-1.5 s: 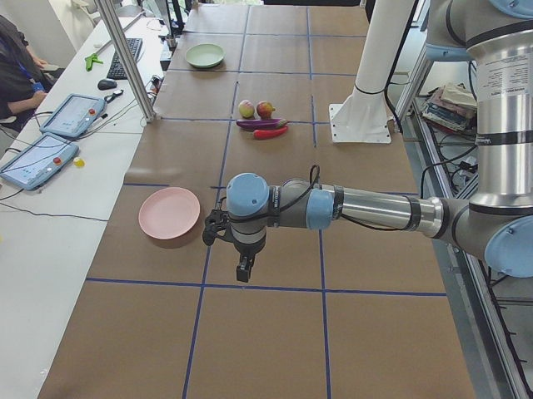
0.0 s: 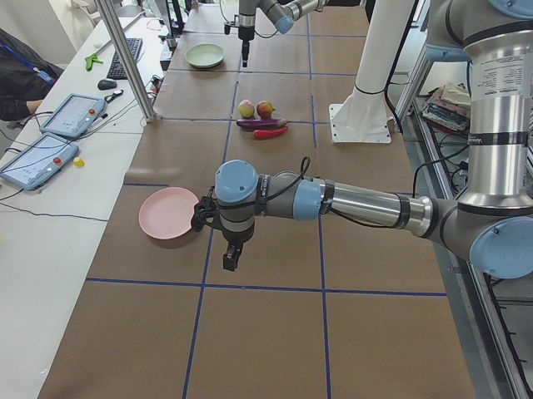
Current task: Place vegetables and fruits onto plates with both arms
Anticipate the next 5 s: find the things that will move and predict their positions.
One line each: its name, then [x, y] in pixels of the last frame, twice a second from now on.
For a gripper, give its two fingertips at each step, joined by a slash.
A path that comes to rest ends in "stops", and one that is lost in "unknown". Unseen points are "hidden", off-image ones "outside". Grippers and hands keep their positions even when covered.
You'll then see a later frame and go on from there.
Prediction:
red pomegranate: [265, 110] [265, 110] [265, 110] [265, 110] [265, 110] [264, 109] [254, 99] [236, 81] [218, 62] [210, 52] [215, 52]
robot's right gripper: [244, 68]/[245, 62] [257, 92]/[258, 84] [264, 107]/[265, 95] [265, 113]/[265, 100] [264, 116]/[265, 103] [264, 116]/[264, 104] [262, 105]/[262, 95] [247, 79]/[247, 69] [218, 61]/[217, 53] [213, 53]/[211, 45] [217, 53]/[215, 45]

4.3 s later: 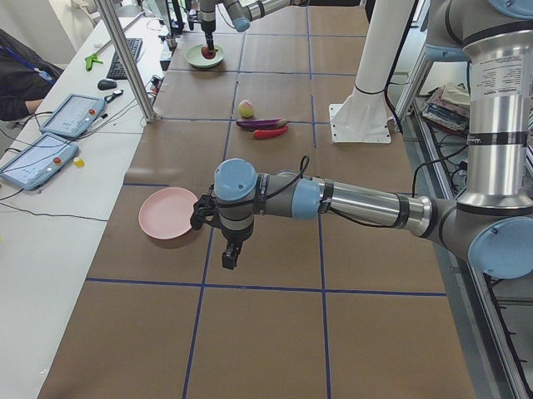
yellow-pink peach: [247, 109] [247, 109] [247, 109] [247, 109] [247, 109] [247, 109] [246, 109] [246, 108] [244, 107] [225, 81] [205, 55]
robot's right gripper: [211, 57]/[210, 49] [216, 52]/[214, 45] [214, 52]/[212, 43] [207, 59]/[207, 51] [219, 89]/[220, 79] [239, 110]/[237, 99] [245, 112]/[241, 101] [249, 114]/[244, 103] [245, 111]/[241, 101] [218, 77]/[215, 69] [205, 56]/[203, 48]

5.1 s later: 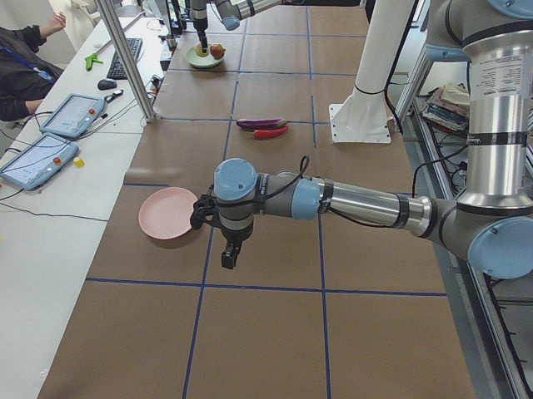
purple eggplant: [261, 124] [261, 124] [261, 124] [261, 124] [261, 124] [261, 124] [261, 124] [261, 124] [261, 124] [255, 120] [250, 117]
robot's left gripper: [232, 264]/[243, 236] [232, 263]/[243, 235] [231, 263]/[242, 235] [221, 245]/[235, 219] [212, 202]/[223, 180] [225, 161]/[230, 141] [246, 141]/[247, 124] [260, 125]/[258, 112] [269, 125]/[266, 113] [271, 130]/[268, 119] [269, 125]/[267, 120]
robot's right gripper: [206, 55]/[203, 47] [210, 54]/[208, 46] [203, 47]/[201, 37] [207, 26]/[207, 18] [233, 15]/[232, 8] [263, 12]/[263, 5] [275, 9]/[275, 3] stops

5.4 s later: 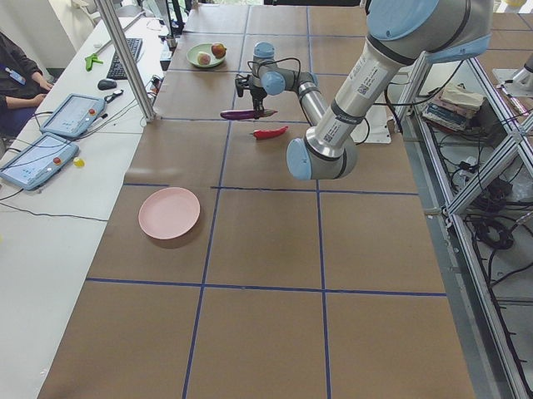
purple eggplant: [247, 115] [219, 145] [191, 175] [176, 194] [173, 202] [170, 210] stops
red chili pepper: [270, 133] [270, 133] [270, 133] [270, 133] [270, 133] [270, 133] [270, 133] [270, 133] [263, 131] [256, 130] [244, 131]
robot's left gripper: [256, 120]/[255, 115] [221, 139]/[221, 133] [194, 178]/[195, 172] [182, 210]/[183, 204] [181, 204]/[183, 190] [194, 174]/[196, 156] [248, 146]/[245, 132] [273, 138]/[270, 126] [274, 140]/[271, 129] [273, 137]/[271, 132] [250, 132]/[249, 129]

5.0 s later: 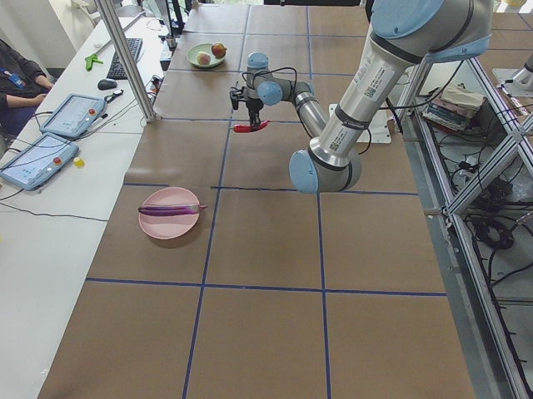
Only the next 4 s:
red chili pepper: [249, 128] [201, 157] [174, 186] [169, 200] stops
robot's left gripper: [254, 132]/[253, 129] [204, 154]/[203, 151] [171, 192]/[171, 189] [168, 200]/[171, 186] [177, 198]/[182, 177] [207, 221]/[217, 198] [250, 278]/[258, 249] [271, 296]/[276, 265] [274, 297]/[279, 266]

